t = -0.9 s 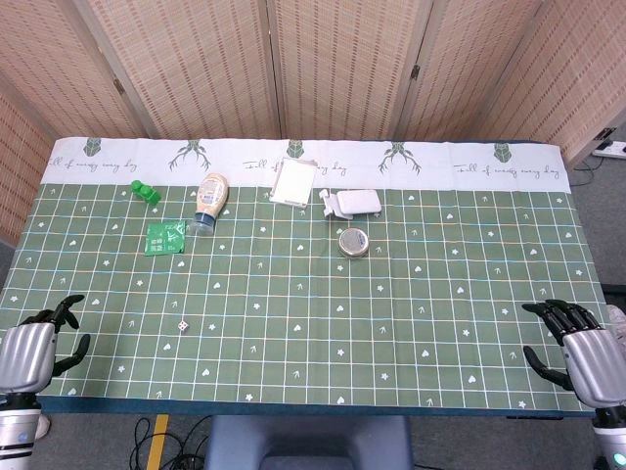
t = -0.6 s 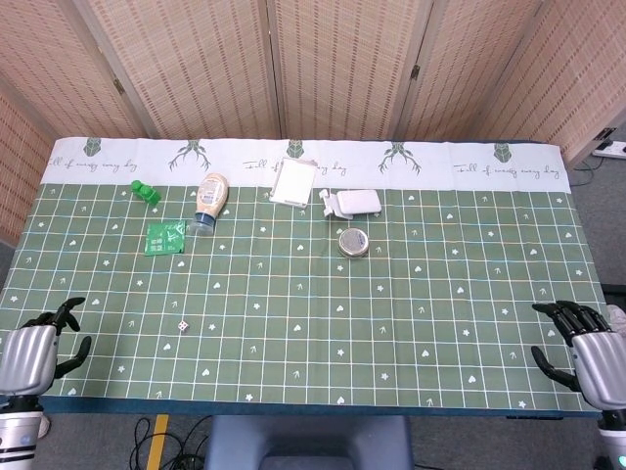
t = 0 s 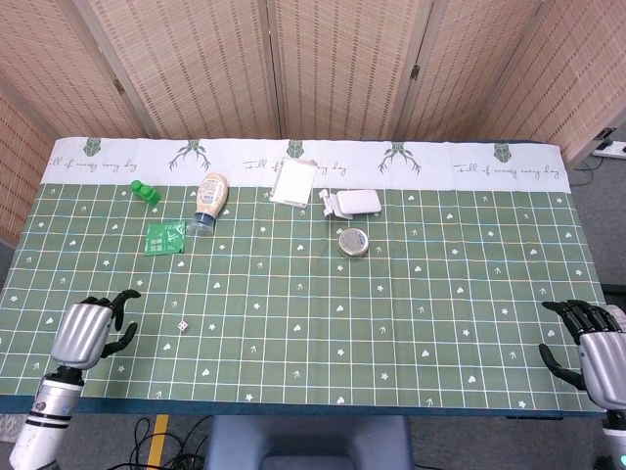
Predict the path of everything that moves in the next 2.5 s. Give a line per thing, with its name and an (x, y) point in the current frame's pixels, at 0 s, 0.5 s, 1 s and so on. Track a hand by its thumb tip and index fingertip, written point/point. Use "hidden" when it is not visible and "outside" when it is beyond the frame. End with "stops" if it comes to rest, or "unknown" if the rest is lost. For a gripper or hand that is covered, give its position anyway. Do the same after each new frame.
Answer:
small white die: (183, 326) (183, 326) (183, 326) (183, 326) (186, 318) (198, 295)
left hand: (135, 323)/(140, 295) (176, 330)/(184, 310) (180, 330)/(184, 317) (182, 330)/(185, 320) (187, 323)/(188, 311) (198, 301)/(199, 284)

